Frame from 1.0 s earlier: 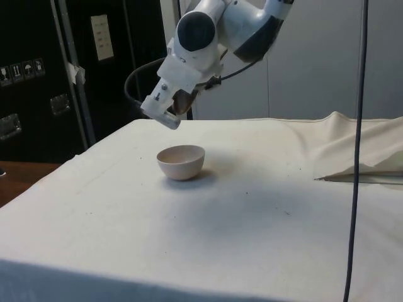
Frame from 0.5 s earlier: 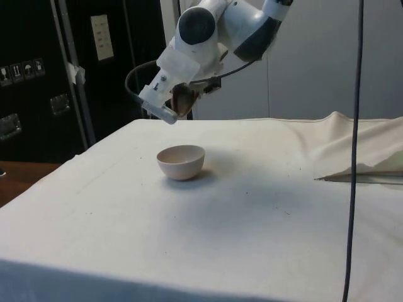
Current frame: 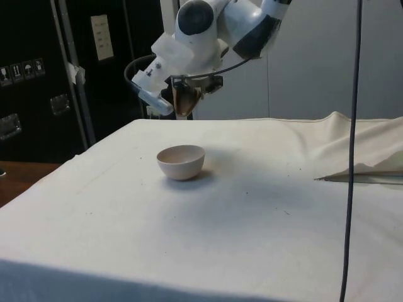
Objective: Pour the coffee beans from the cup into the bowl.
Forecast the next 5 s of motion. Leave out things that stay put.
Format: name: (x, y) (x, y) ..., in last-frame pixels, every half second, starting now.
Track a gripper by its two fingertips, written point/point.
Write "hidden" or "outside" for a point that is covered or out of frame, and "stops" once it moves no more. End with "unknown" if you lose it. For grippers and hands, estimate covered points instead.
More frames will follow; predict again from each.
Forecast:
brown wooden cup: (186, 101) (193, 104) (198, 109) (201, 114) (203, 118) (205, 122) (207, 125) (205, 127) (204, 129) (201, 131) (199, 132)
black two-finger gripper: (184, 97)/(201, 99) (193, 102)/(209, 103) (199, 106)/(214, 107) (203, 110)/(216, 112) (206, 114)/(219, 117) (209, 118)/(221, 121) (210, 121)/(223, 123) (208, 123)/(222, 126) (208, 125)/(220, 128) (206, 126)/(218, 129) (204, 127)/(216, 129)

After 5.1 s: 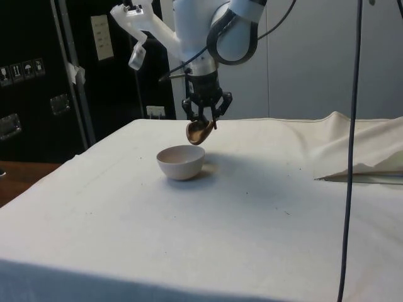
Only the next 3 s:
brown wooden cup: (199, 132) (198, 133) (202, 136) (209, 137) (212, 140) (218, 144) (218, 144)
black two-finger gripper: (203, 127)/(216, 130) (202, 128)/(215, 131) (206, 131)/(218, 134) (213, 132)/(224, 135) (212, 134)/(229, 134) (207, 136)/(237, 130) (205, 121)/(237, 116)

